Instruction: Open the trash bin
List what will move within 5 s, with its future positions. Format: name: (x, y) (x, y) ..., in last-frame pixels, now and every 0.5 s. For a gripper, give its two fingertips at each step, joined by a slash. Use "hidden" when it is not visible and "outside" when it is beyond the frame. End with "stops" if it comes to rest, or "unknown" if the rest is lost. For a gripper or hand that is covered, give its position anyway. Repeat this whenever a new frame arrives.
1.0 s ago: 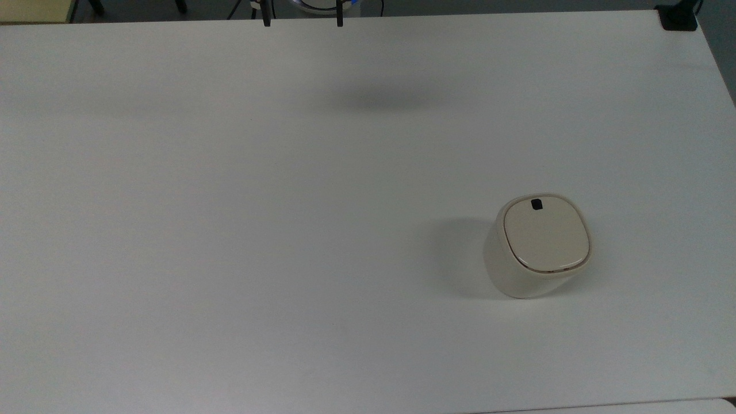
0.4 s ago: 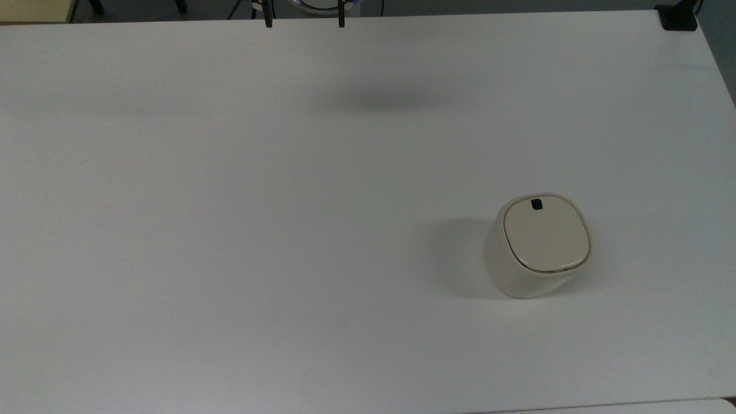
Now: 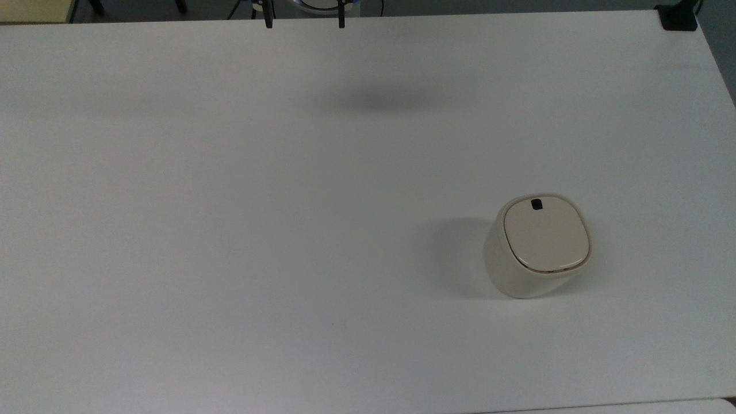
gripper: (273, 22)/(339, 22) (273, 23)/(339, 23) (293, 43)/(349, 36) (378, 84)/(379, 84) (450, 148)/(451, 148) (501, 176)/(502, 176) (532, 198)/(532, 199) (534, 210)/(534, 210) stops

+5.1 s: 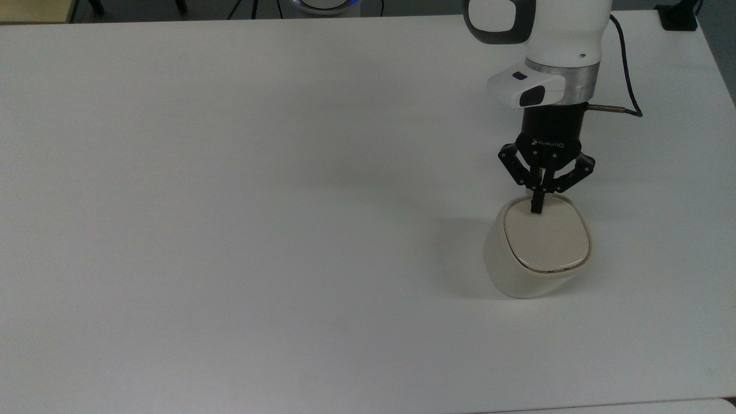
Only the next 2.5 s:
gripper: (537, 211)/(538, 211) (542, 208)/(543, 208) (536, 197)/(537, 198) (501, 119)/(503, 120) (405, 7)/(458, 20) outside

